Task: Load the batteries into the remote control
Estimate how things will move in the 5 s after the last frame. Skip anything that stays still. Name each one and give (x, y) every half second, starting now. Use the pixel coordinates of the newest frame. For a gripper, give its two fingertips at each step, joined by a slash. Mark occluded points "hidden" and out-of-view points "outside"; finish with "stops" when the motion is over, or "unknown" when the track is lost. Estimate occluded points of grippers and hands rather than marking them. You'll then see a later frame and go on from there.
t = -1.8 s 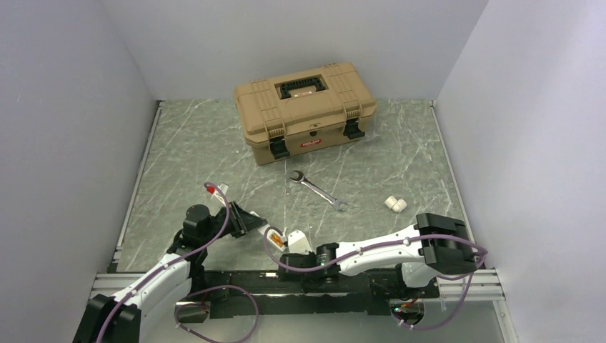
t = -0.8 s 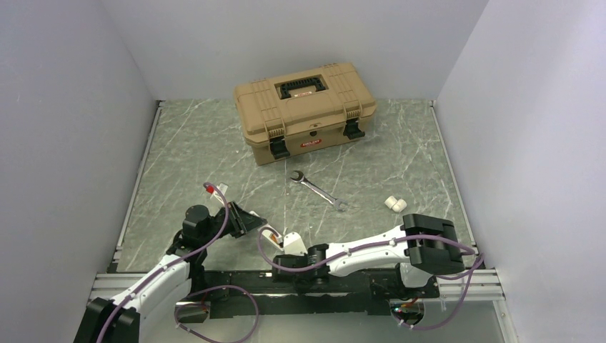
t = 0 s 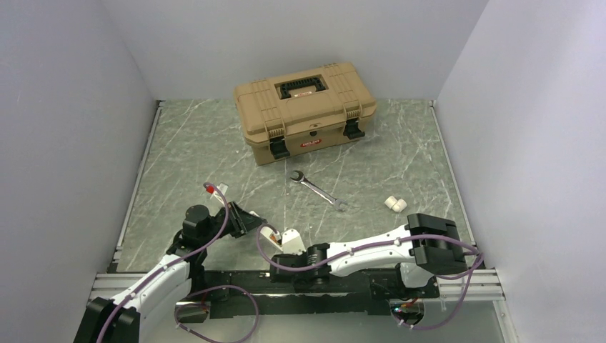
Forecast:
robot's right gripper: (296, 283)/(301, 281) (296, 285)/(305, 280) (298, 283)/(305, 279) (300, 277)/(307, 274) (305, 275)/(313, 273) (309, 274)/(319, 272) (318, 267)/(325, 267) stops

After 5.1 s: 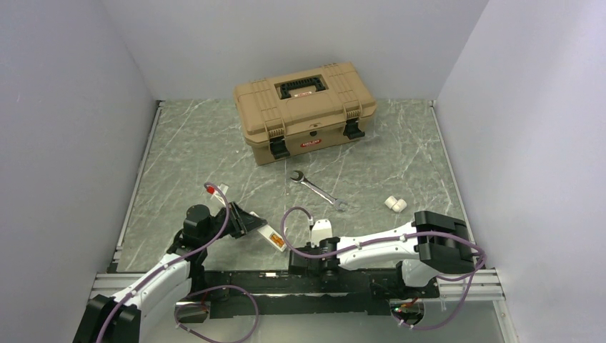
white remote control: (270, 232) (274, 236) (278, 239) (285, 239) (285, 237) (284, 236) (284, 236) (283, 236) (283, 236) (283, 236) hidden
robot's left gripper: (263, 222)/(266, 221) (264, 222)/(266, 221) (273, 227)/(274, 226) (282, 227)/(283, 226) (282, 222)/(282, 221) (280, 225)/(281, 224) stops
robot's right gripper: (318, 269)/(325, 268) (316, 263)/(323, 262) (306, 253)/(312, 249) (298, 248)/(303, 242) (295, 252)/(300, 246) (297, 248)/(301, 242) (296, 251)/(301, 245) stops

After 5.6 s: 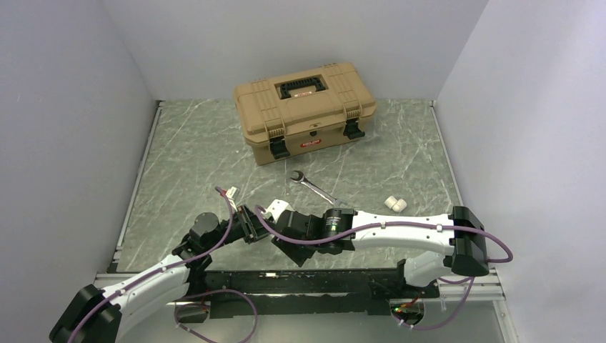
robot's right gripper: (292, 256)/(303, 242) (291, 258)/(303, 240) (286, 249)/(298, 235) (288, 240)/(301, 230) (286, 236)/(299, 227) (286, 238)/(298, 229) (288, 240)/(300, 231) (288, 240)/(301, 231) (288, 237)/(302, 227) (283, 235)/(298, 225) (284, 234)/(298, 226)

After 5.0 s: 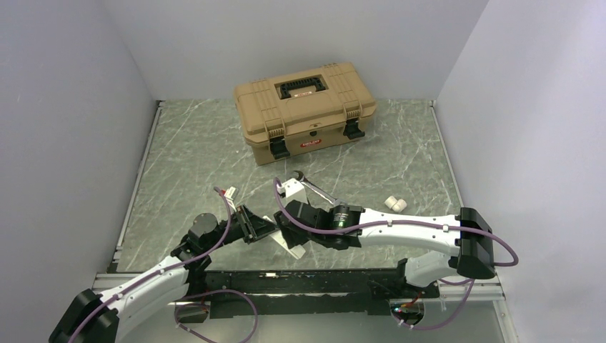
small white battery cover: (293, 247) (321, 280) (338, 300) (339, 301) (338, 302) (336, 303) (334, 304) (333, 304) (332, 303) (330, 302) hidden
robot's right gripper: (284, 234)/(298, 226) (287, 239)/(301, 231) (295, 235)/(309, 228) (325, 284)/(341, 278) (334, 292)/(346, 290) (333, 296)/(341, 295) (334, 297)/(340, 296) (329, 295)/(337, 293) (328, 291)/(337, 289) (325, 286)/(334, 285) (323, 286)/(333, 284)

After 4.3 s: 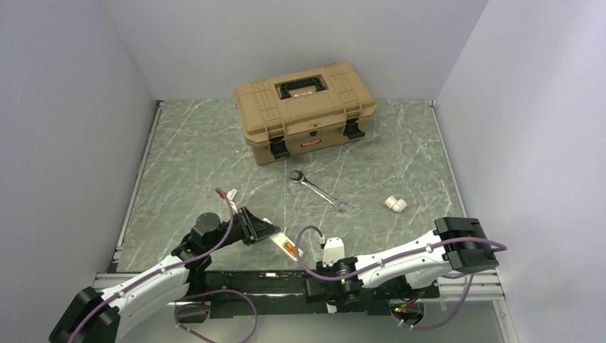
robot's right gripper: (326, 289)/(334, 287) (324, 286)/(334, 285) (321, 288)/(332, 285) (321, 287)/(335, 283) (318, 286)/(333, 282) (315, 288)/(328, 285) (319, 288)/(327, 285) (319, 284)/(326, 282) (326, 264)/(334, 262) (319, 237)/(326, 238) (301, 229)/(309, 230)

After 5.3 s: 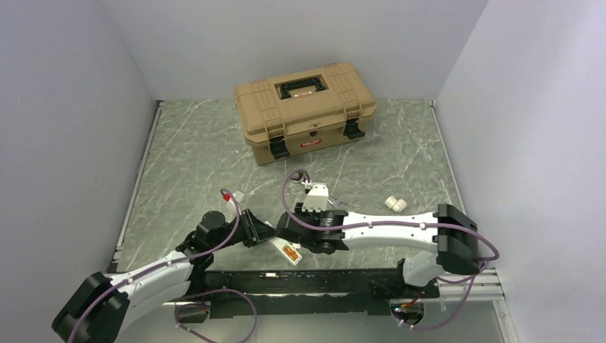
white remote control: (282, 243) (285, 240) (283, 237) (282, 238) (282, 239) (282, 240) (280, 232) (275, 231) stops
small white battery cover: hidden hidden (312, 248) hidden hidden hidden hidden (340, 286) (342, 286) (333, 285) (329, 281)
robot's left gripper: (278, 233)/(280, 231) (283, 230)/(285, 229) (279, 225)/(280, 225) (278, 229)/(280, 228) (278, 228)/(280, 227) (278, 230)/(280, 228) (274, 222)/(276, 221) (268, 223)/(271, 222) stops
robot's right gripper: (298, 226)/(306, 226) (301, 246)/(309, 245) (314, 227)/(322, 227) (299, 227)/(306, 227) (296, 229)/(303, 228) (291, 252)/(297, 251) (302, 264)/(310, 263) (340, 266)/(354, 269) (350, 272)/(359, 275) (336, 271)/(344, 272) (327, 264)/(335, 265)

